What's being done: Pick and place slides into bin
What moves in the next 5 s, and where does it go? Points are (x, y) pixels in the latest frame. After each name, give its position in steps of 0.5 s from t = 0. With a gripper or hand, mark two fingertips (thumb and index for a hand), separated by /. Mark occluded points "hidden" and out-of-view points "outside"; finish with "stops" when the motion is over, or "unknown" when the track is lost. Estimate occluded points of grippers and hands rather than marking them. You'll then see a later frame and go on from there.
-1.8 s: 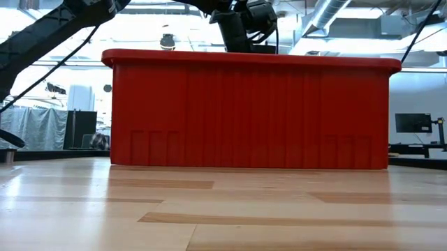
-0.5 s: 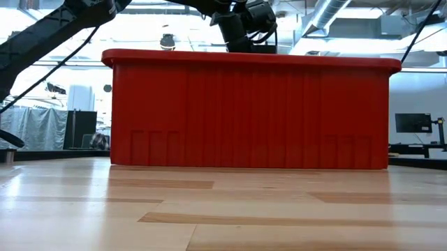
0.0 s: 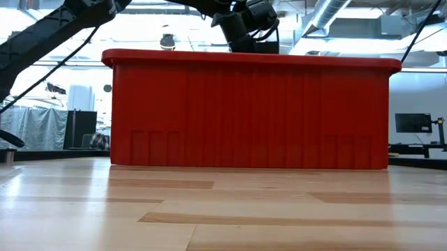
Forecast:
robot's left gripper: (262, 96)/(264, 97) (260, 95)/(264, 98) (259, 94)/(264, 98) (261, 96)/(264, 99) (259, 95)/(263, 98) (251, 22)/(259, 16) outside outside (182, 16)/outside (126, 12)/outside (109, 41)/(95, 17)

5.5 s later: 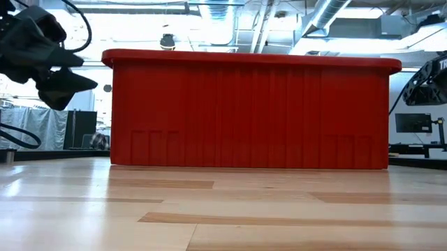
human hand: outside outside outside outside outside outside outside (429, 158)/(423, 159) (410, 156)/(403, 155) (427, 157)/(418, 157) outside
robot's left gripper: (97, 82)/(83, 62) (89, 102)/(75, 84) (80, 107)/(62, 89) stops

